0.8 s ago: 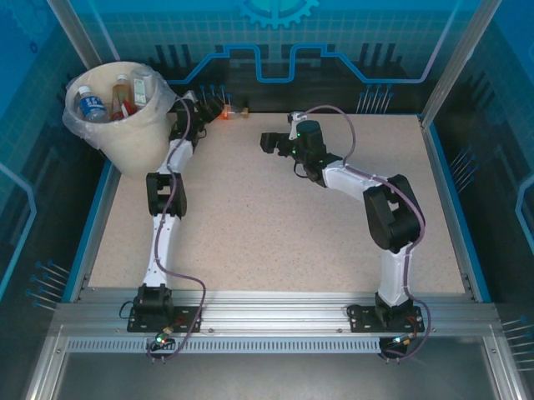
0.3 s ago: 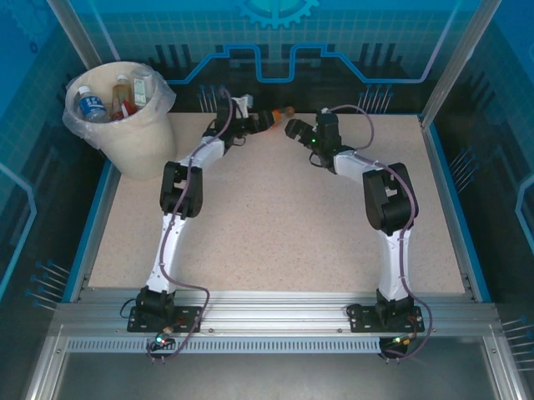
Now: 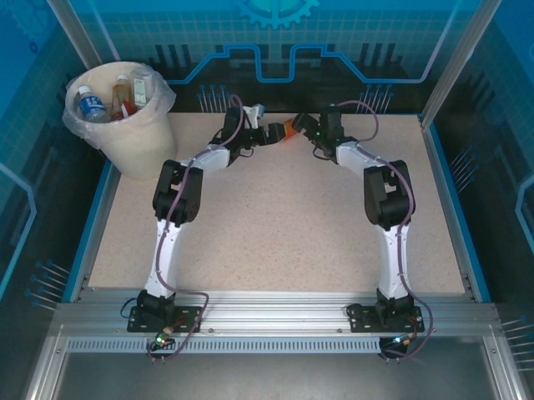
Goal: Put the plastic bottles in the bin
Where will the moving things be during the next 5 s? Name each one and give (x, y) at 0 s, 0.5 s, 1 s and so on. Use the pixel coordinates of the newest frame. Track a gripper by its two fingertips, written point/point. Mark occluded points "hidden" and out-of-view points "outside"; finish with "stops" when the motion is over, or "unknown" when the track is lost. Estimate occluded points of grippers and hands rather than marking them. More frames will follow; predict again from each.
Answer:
clear plastic bottle with orange label: (290, 127) (303, 140) hidden hidden (259, 159) (255, 156) (222, 128) (131, 90) (114, 97) (116, 103) (117, 105)
robot's left gripper: (270, 133)/(284, 130) (262, 126)/(279, 122) (262, 144)/(279, 139) (255, 142)/(272, 135) (256, 159)/(265, 147) (255, 149)/(257, 143) (217, 130)/(227, 123) (94, 69)/(112, 58) (87, 86)/(104, 73) (92, 95)/(117, 74) (135, 130)/(164, 117)
robot's right gripper: (298, 123)/(317, 136) (292, 134)/(312, 147) (299, 151)/(315, 158) (301, 152)/(313, 154) (272, 175)/(283, 172) (258, 180)/(274, 173) (277, 170)/(305, 159) (335, 170)/(365, 174) (341, 170)/(371, 175) (347, 171)/(377, 178) (357, 182)/(387, 189)

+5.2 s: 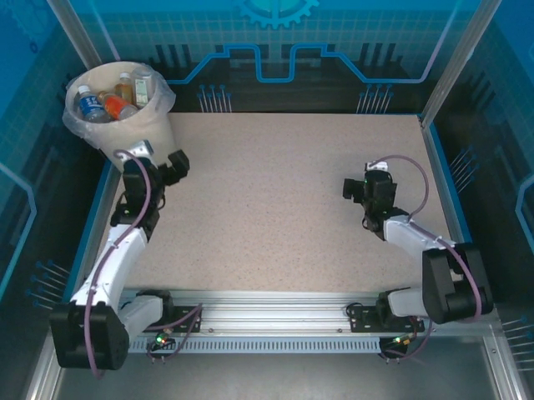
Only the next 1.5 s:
robot's left gripper: (150, 166)/(178, 153) (158, 188)/(186, 178) (164, 175)/(192, 171) (171, 188)/(198, 186)
robot's right gripper: (353, 181)/(382, 184) (350, 169)/(378, 168) (347, 187)/(375, 184) (343, 189)/(370, 184)

